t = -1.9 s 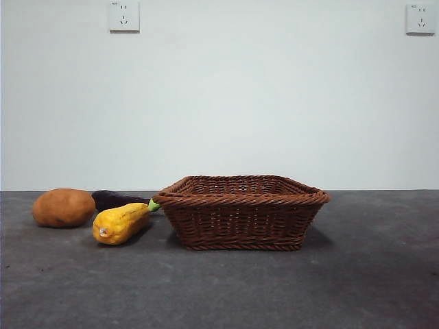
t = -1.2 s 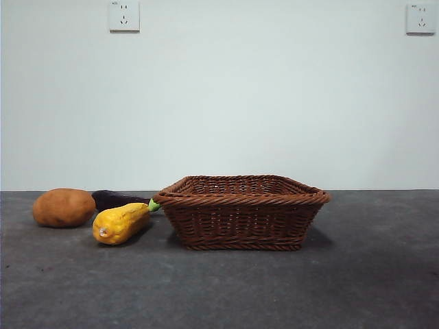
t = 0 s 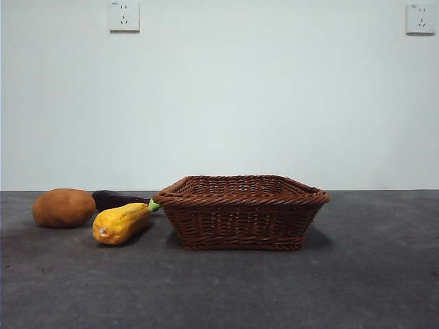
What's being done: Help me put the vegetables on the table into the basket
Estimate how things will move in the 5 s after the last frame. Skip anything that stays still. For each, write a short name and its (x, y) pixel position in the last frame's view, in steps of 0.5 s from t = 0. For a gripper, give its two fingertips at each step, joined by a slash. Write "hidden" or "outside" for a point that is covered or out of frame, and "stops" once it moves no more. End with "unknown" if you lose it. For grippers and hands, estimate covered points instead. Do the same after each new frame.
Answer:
brown wicker basket: (241, 212) (241, 212) (241, 212) (241, 212) (241, 212) (241, 212) (246, 212) (292, 99) (327, 17) (333, 8) (334, 10)
left gripper: outside outside outside outside outside outside outside outside (52, 110)/(106, 76) (90, 153)/(145, 133) (91, 216)/(151, 206)
right gripper: outside outside outside (303, 75)/(359, 114) (280, 129)/(335, 157) (276, 178)/(311, 188) (281, 195)/(297, 196) (315, 74)/(329, 76) outside outside outside

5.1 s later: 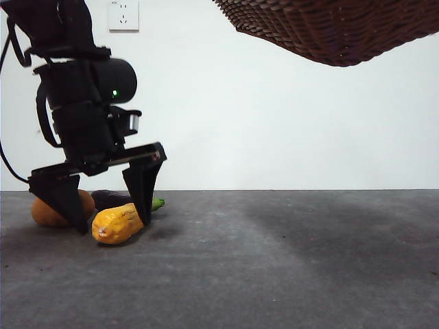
brown wicker basket: (334, 11) (334, 12) (333, 60) (294, 115) (272, 113) (276, 115) (307, 116) (313, 92) (311, 79) (309, 75) (302, 67)
yellow squash: (121, 223) (123, 222) (120, 105) hidden (255, 82) (266, 103) (298, 109) (310, 81) hidden hidden hidden
left gripper: (85, 234)/(147, 225) (105, 221)/(138, 228) (98, 103)/(134, 111) outside (220, 90)/(258, 96) (200, 87)/(251, 77) (130, 28)/(175, 19) (67, 117)/(107, 114) (26, 167)/(85, 154) (40, 215)/(103, 200) (38, 220)/(94, 206)
right gripper: outside outside (357, 36)/(370, 38) (305, 91)/(319, 93) (287, 82)/(303, 85) (289, 86)/(305, 88) (318, 93)/(333, 93) (329, 69)/(345, 71) (332, 55)/(347, 57) (329, 52)/(345, 54) (325, 44)/(341, 46)

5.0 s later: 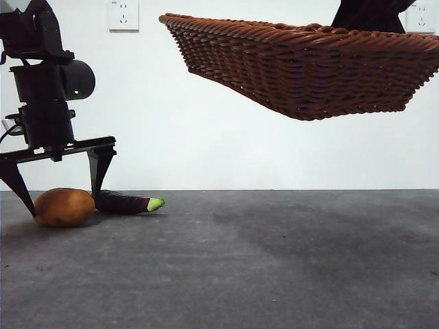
brown wicker basket: (302, 66) (309, 80) (304, 121) (268, 149) (276, 145) (309, 135) (338, 100) (341, 85) (335, 78) (333, 83) (318, 122)
yellow squash: hidden hidden hidden (268, 141) hidden hidden hidden hidden hidden hidden (316, 119)
brown potato: (64, 208) (79, 175) (140, 103) (223, 91) (255, 127) (290, 117) (326, 80) (333, 63) (329, 54) (326, 60) (295, 105)
purple eggplant: (126, 203) (126, 203) (126, 203) (126, 203) (126, 203) (126, 203) (126, 203) (126, 203) (125, 203) (132, 181) (160, 4)
left gripper: (38, 220)/(94, 206) (59, 179)/(100, 172) (122, 96)/(161, 99) (203, 81)/(245, 81) (202, 95)/(253, 78) (161, 69)/(208, 41) (112, 150)/(161, 134) (98, 197)/(147, 186) (98, 209)/(137, 199) (115, 205)/(139, 197) outside
right gripper: (325, 44)/(341, 46) (330, 56)/(345, 58) (319, 92)/(335, 94) (283, 117)/(299, 118) (292, 115)/(308, 117) (324, 105)/(340, 107) (360, 71)/(375, 73) (365, 57)/(380, 59) (359, 51)/(375, 53) (357, 55)/(372, 57) (336, 94)/(350, 94)

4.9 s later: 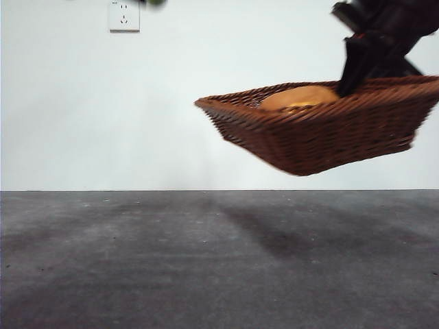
brown wicker basket: (322, 123) (287, 114) (261, 120) (270, 116) (315, 133) (374, 180) (374, 217) stops
yellow squash: (316, 119) hidden (244, 110) hidden hidden (359, 173) hidden hidden hidden hidden hidden
brown potato: (300, 106) (258, 97) (220, 103) (226, 98) (274, 118) (342, 168) (348, 199) stops
purple eggplant: (147, 1) (244, 31) (250, 83) (257, 90) hidden (377, 149) hidden hidden hidden hidden hidden
left gripper: outside (232, 45)/(253, 18) (222, 85)/(256, 71) (214, 88)/(264, 73) outside outside outside outside outside outside outside
right gripper: (340, 95)/(354, 95) (307, 86)/(321, 88) (282, 91)/(296, 92) (290, 88)/(305, 89) (335, 108)/(349, 109) (398, 159)/(411, 161) (406, 200)/(426, 201) (392, 188)/(437, 189) outside outside outside

